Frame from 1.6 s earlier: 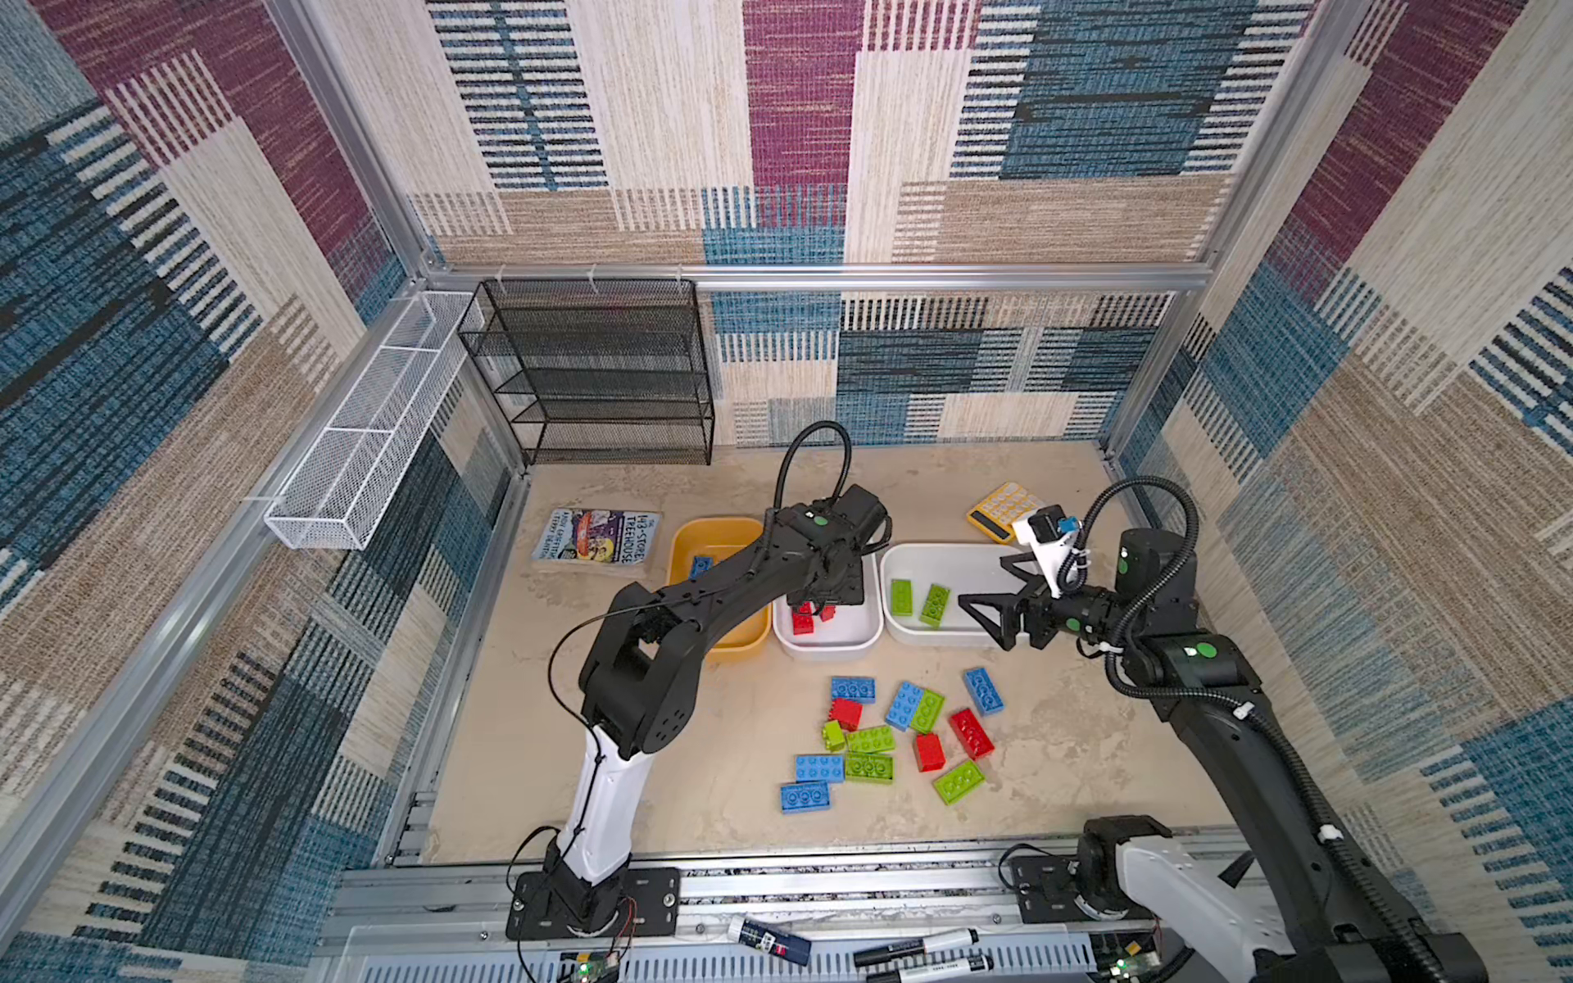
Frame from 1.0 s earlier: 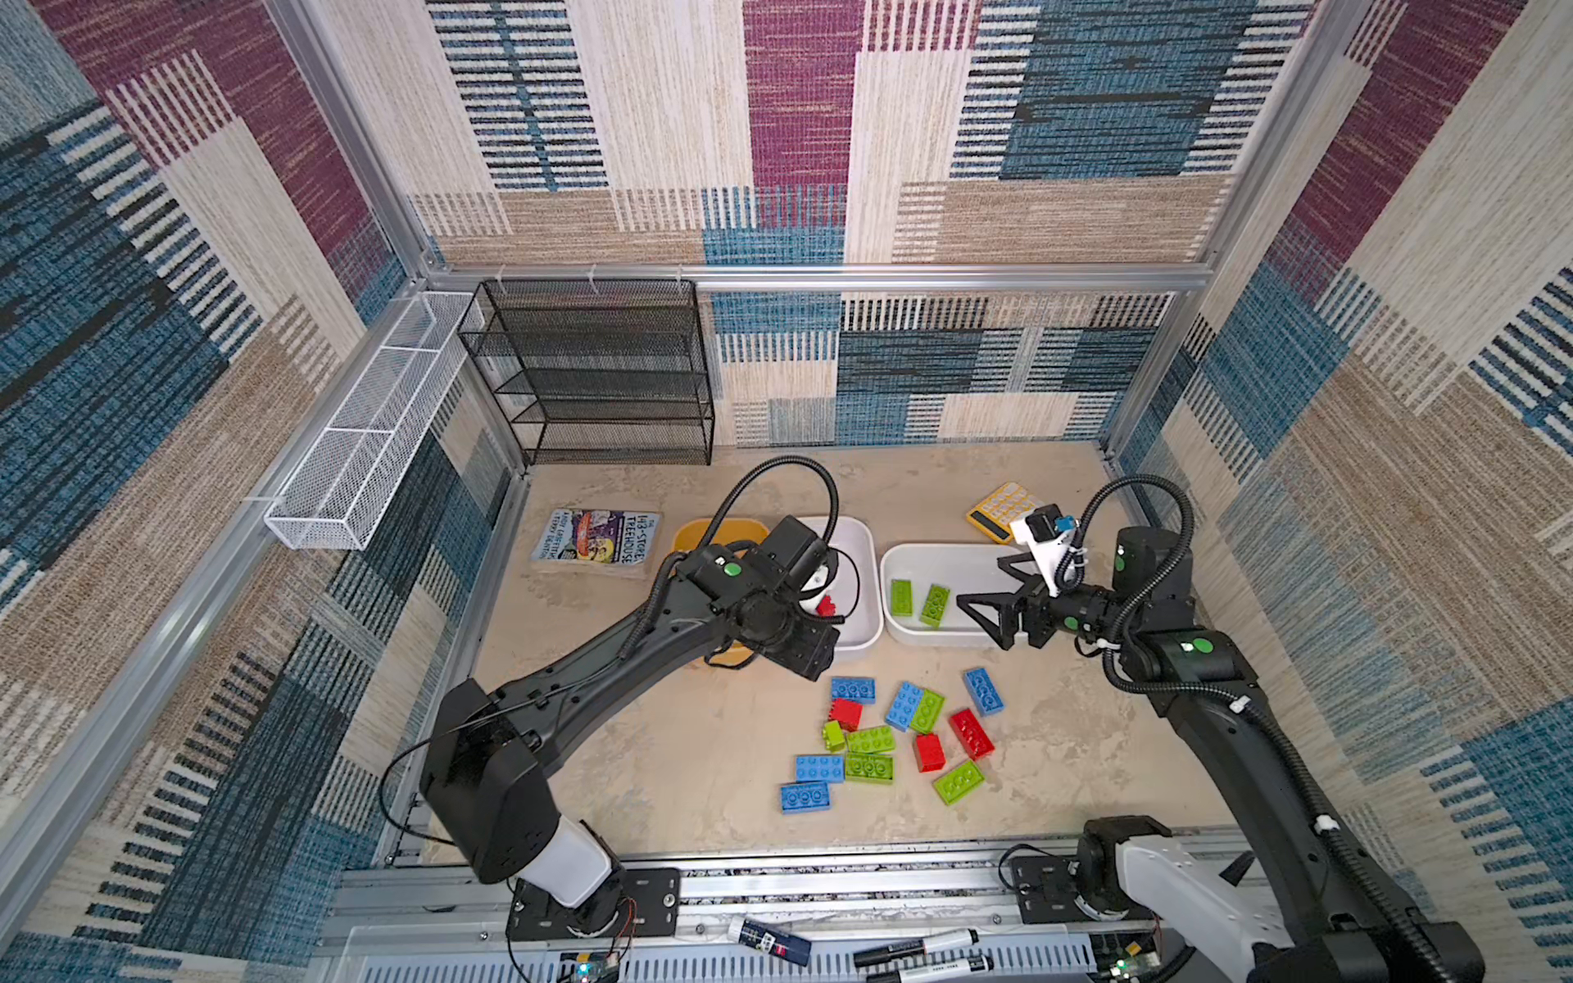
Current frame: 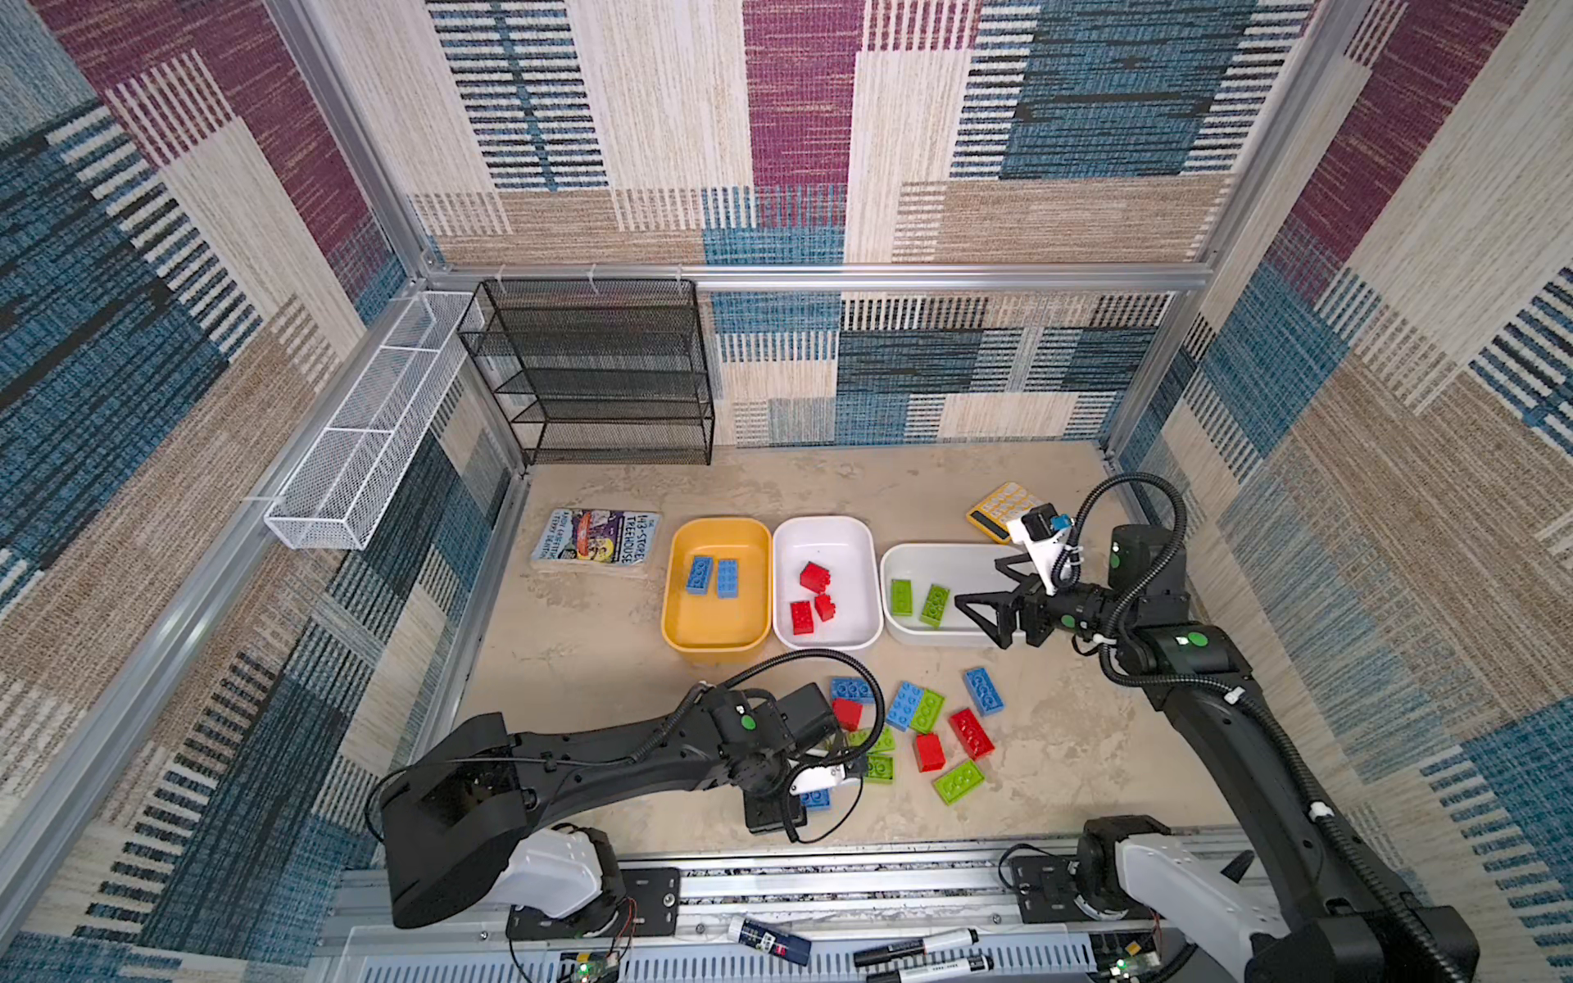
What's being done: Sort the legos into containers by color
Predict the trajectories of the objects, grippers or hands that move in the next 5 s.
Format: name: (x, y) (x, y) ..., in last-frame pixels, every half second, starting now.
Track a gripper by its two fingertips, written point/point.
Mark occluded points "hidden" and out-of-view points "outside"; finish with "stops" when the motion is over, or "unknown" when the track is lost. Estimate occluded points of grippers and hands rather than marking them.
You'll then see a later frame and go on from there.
blue lego brick: (804, 796) (804, 796) (804, 796) hidden hidden hidden hidden hidden (747, 582) stops
robot's left gripper: (785, 778)/(791, 824) (796, 790)/(797, 821) (797, 781)/(797, 805) (752, 651)/(758, 674) (712, 573)/(724, 588) (728, 569)/(744, 578) (730, 559)/(763, 568) (785, 665)/(814, 694) (805, 745)/(816, 791) (824, 760)/(826, 787) (804, 714)/(807, 737)

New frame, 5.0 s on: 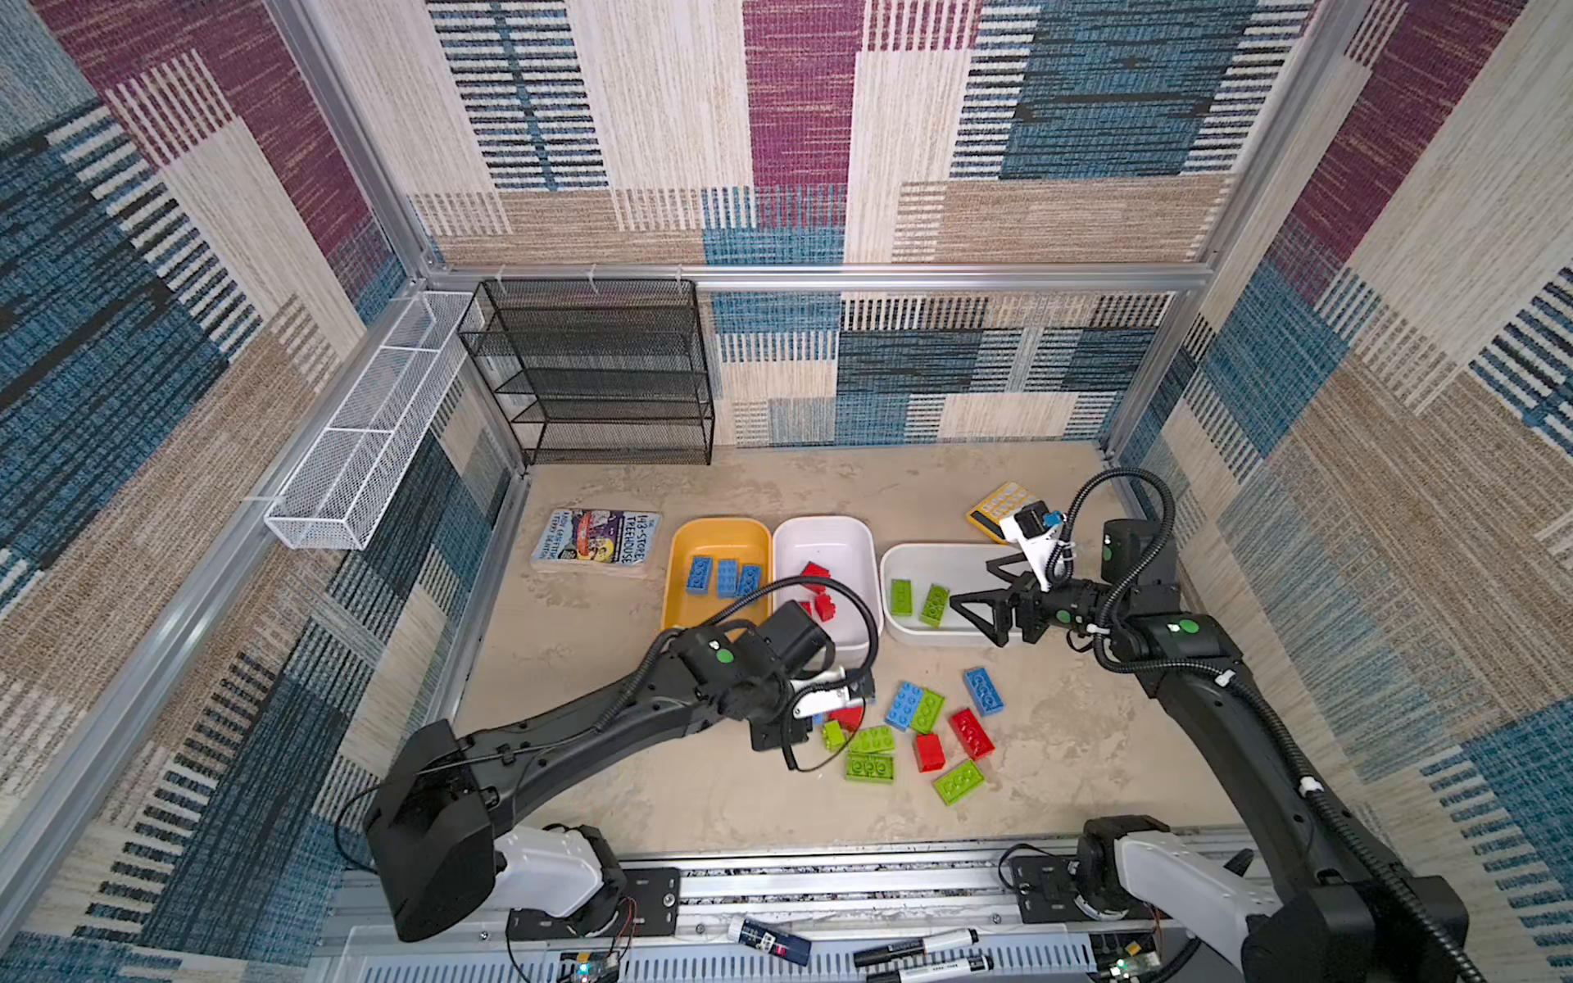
robot's left gripper: (800, 703)/(803, 726) (745, 576)/(759, 588) (728, 543)/(745, 545) (725, 554)/(749, 554) (731, 552)/(769, 550) (788, 674)/(830, 682) (806, 723)/(846, 726) (825, 729)/(858, 729) (813, 738)/(849, 739) (810, 744)/(836, 745) (813, 741)/(830, 743)
robot's right gripper: (952, 600)/(987, 567) (933, 601)/(963, 565) (932, 603)/(961, 567) (932, 608)/(961, 574) (933, 610)/(963, 576) (934, 610)/(964, 574) (934, 620)/(963, 584) stops

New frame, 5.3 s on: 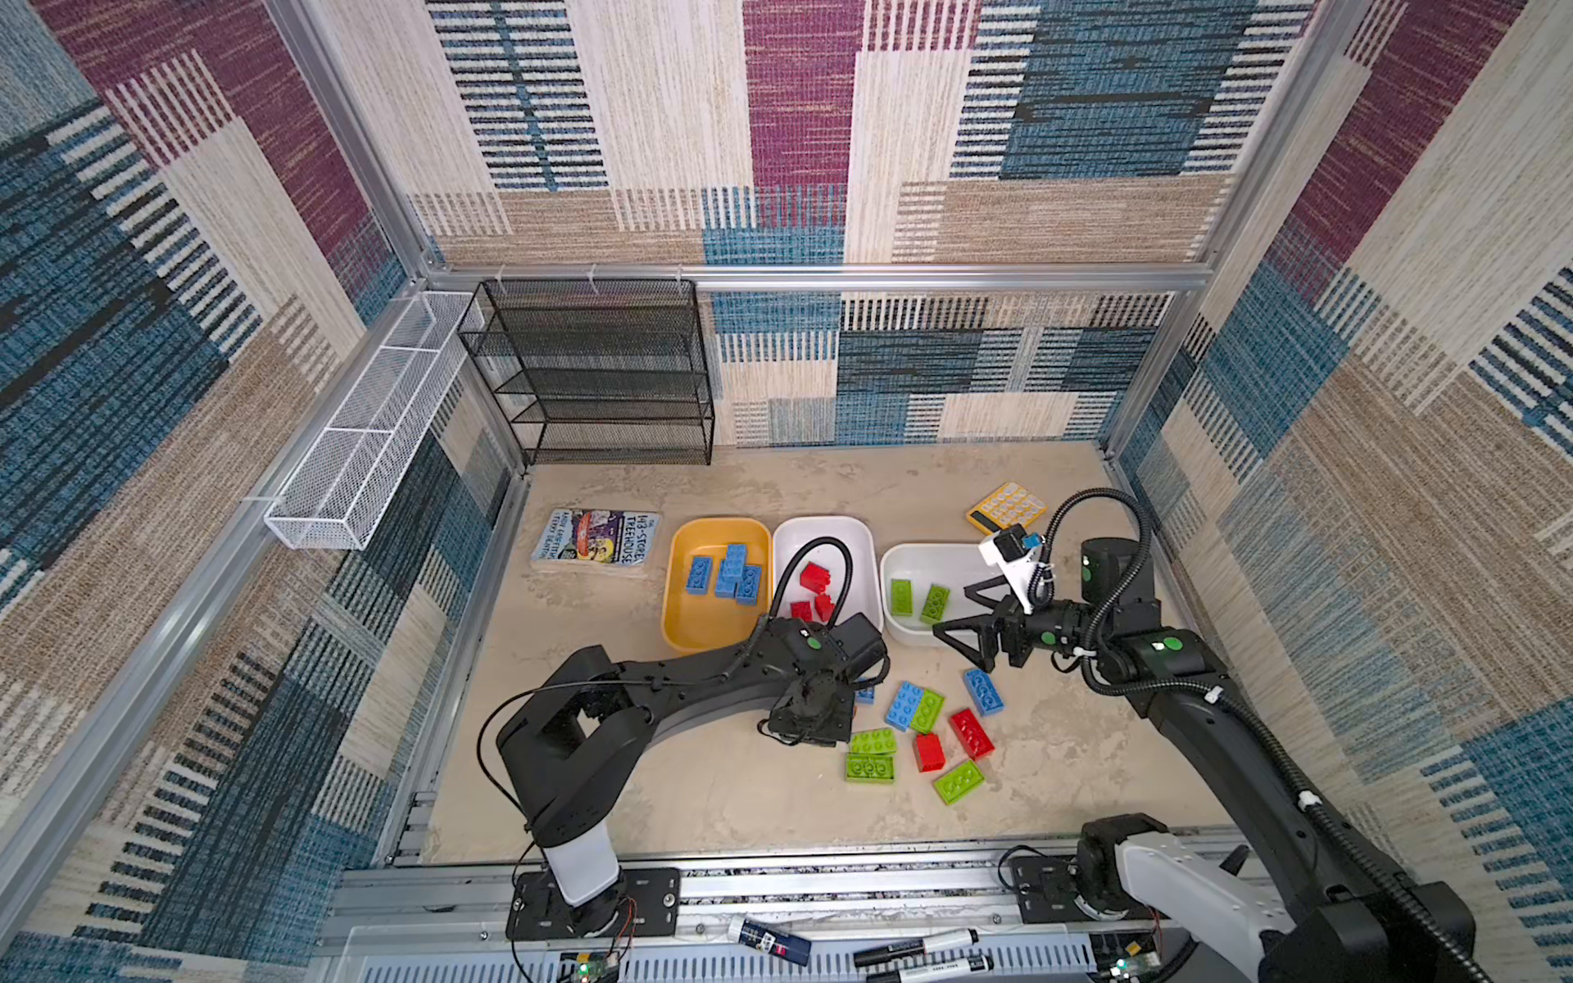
red lego brick: hidden (838, 713) (838, 713) (838, 713) (838, 713) (838, 713) (838, 713) (838, 713) (834, 715) (831, 646) hidden
robot's left gripper: (811, 733)/(826, 735) (853, 614)/(867, 617) (912, 578)/(925, 581) (916, 577)/(947, 583) (873, 562)/(917, 574) (779, 618)/(823, 629) (735, 637)/(777, 641) (729, 639)/(770, 641) (722, 643)/(764, 645) (713, 626)/(756, 627) (703, 624)/(746, 624)
robot's right gripper: (934, 628)/(964, 593) (937, 620)/(970, 585) (945, 602)/(987, 569) (950, 599)/(994, 566) (938, 620)/(972, 581) (885, 678)/(912, 635) (847, 734)/(878, 700) (834, 735)/(859, 708) (825, 725)/(837, 709) (816, 661)/(829, 644) (828, 580)/(843, 568)

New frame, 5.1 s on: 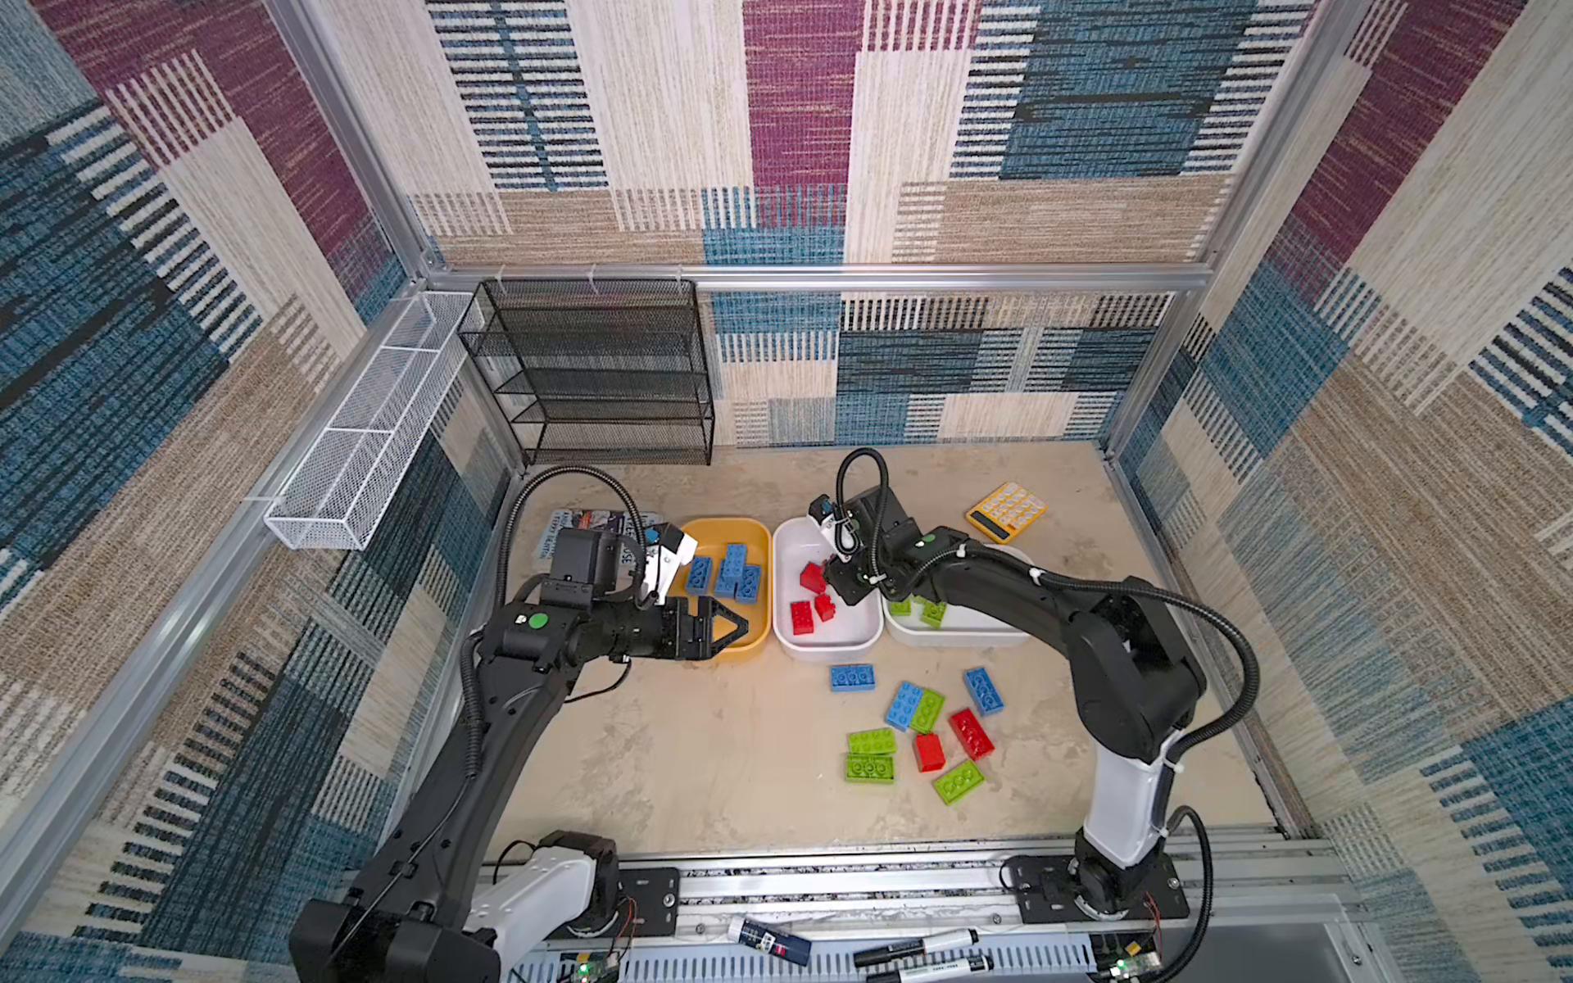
blue lego brick: (853, 676) (853, 676) (853, 676) (853, 676) (852, 677) (849, 682) (842, 689) (837, 684) (792, 640) (728, 594) (707, 597)
robot's left gripper: (702, 627)/(745, 627) (699, 640)/(742, 639) (697, 643)/(740, 641) (696, 644)/(739, 643) (695, 646)/(739, 644) (695, 646)/(738, 644) (695, 646)/(739, 644) (694, 645)/(737, 643) (684, 638)/(727, 635) (648, 614)/(696, 607) (621, 608)/(674, 599)
robot's right gripper: (827, 575)/(842, 563) (813, 556)/(841, 533) (853, 653)/(873, 611) (886, 722)/(898, 670) (866, 705)/(876, 654) (858, 718)/(863, 670) (842, 720)/(847, 678) (833, 711)/(837, 689) (798, 648)/(803, 628) (716, 610)/(722, 592) (696, 606)/(711, 574)

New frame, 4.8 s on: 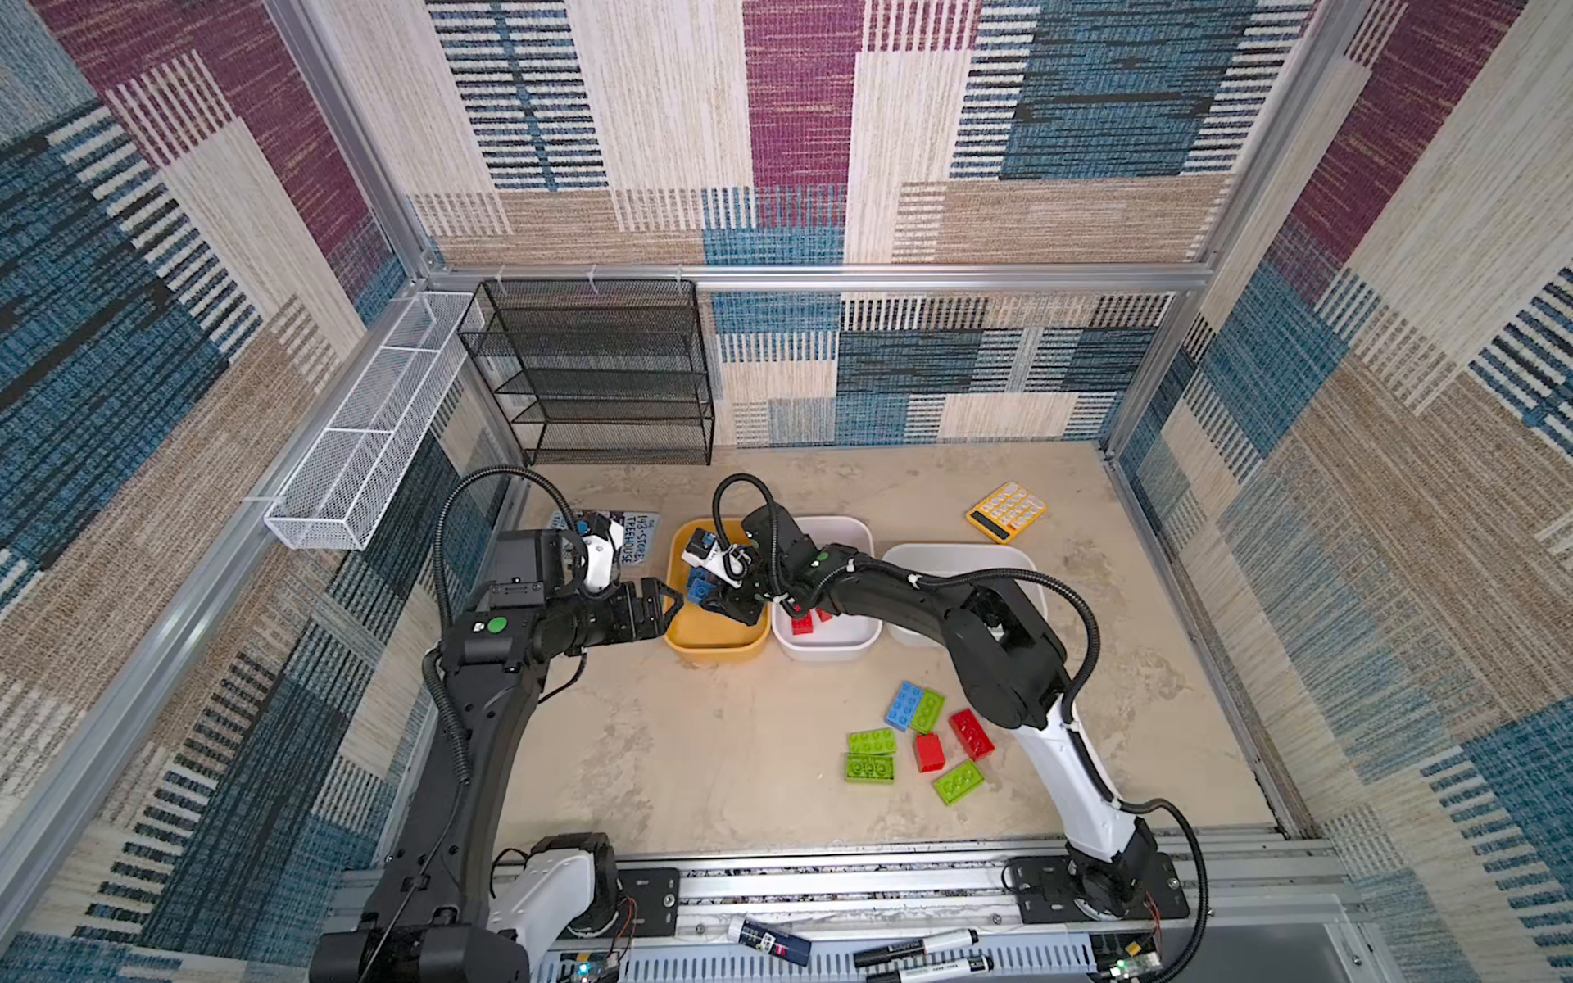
long green lego brick: (870, 740) (870, 740) (870, 740) (870, 740) (872, 742) (873, 740) (900, 656) (929, 585) hidden hidden (973, 585)
robot's left gripper: (629, 608)/(680, 600) (625, 610)/(677, 601) (642, 614)/(689, 605) (646, 617)/(691, 607) (646, 619)/(691, 609) (647, 622)/(692, 612) (648, 621)/(692, 612) (669, 600)/(707, 591) (688, 585)/(723, 575) stops
robot's right gripper: (702, 604)/(710, 585) (727, 606)/(744, 567) (854, 716)/(863, 665) (880, 741)/(884, 693) (876, 760)/(876, 711) (869, 755)/(868, 723) (853, 699)/(856, 676) (925, 587)/(937, 572) (943, 578)/(955, 563) (929, 572)/(953, 540) (860, 693)/(880, 653)

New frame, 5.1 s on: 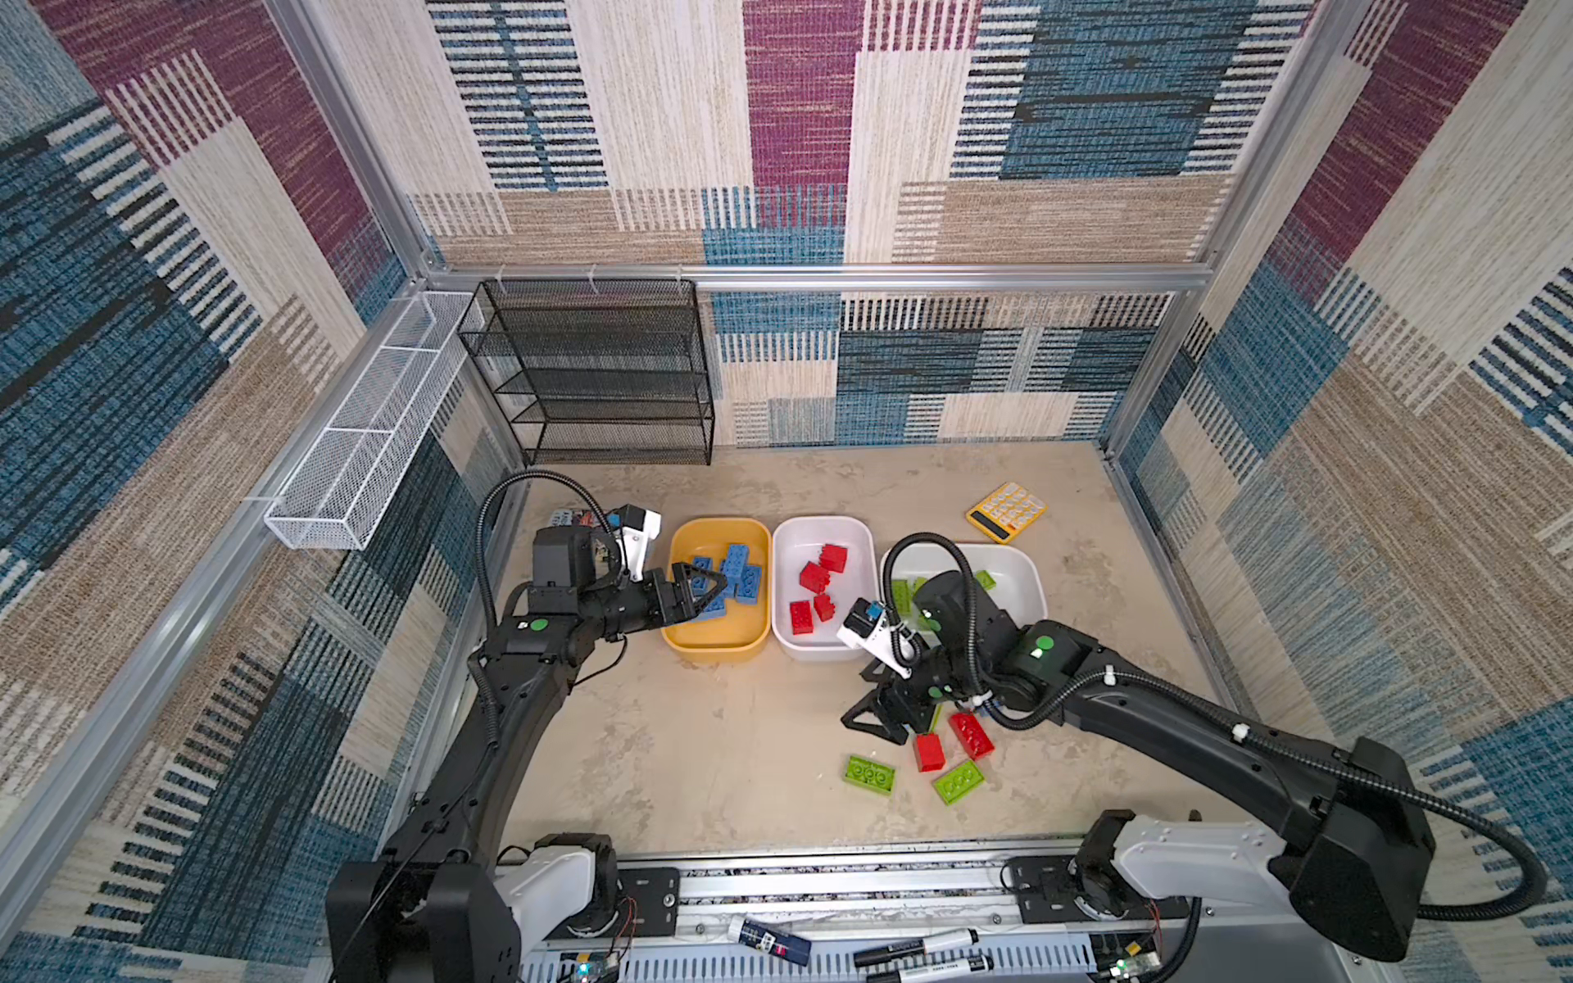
long green lego brick: (868, 774) (868, 774) (868, 774) (865, 737) (865, 688) hidden hidden hidden hidden (951, 592) (951, 592)
robot's left gripper: (691, 591)/(725, 581) (687, 605)/(723, 597) (686, 611)/(723, 604) (684, 613)/(722, 606) (691, 602)/(726, 594) (696, 588)/(729, 580) (697, 580)/(730, 570) (702, 575)/(734, 562) (722, 575)/(752, 563) (729, 580)/(761, 564) (729, 589)/(761, 574)
robot's right gripper: (845, 719)/(865, 676) (841, 779)/(859, 729) (869, 794)/(877, 744) (867, 775)/(870, 753) (911, 637)/(922, 619) (970, 597)/(984, 585) (939, 585)/(965, 563) (915, 624)/(941, 595) (893, 665)/(932, 658) (887, 702)/(928, 709) (872, 707)/(911, 713)

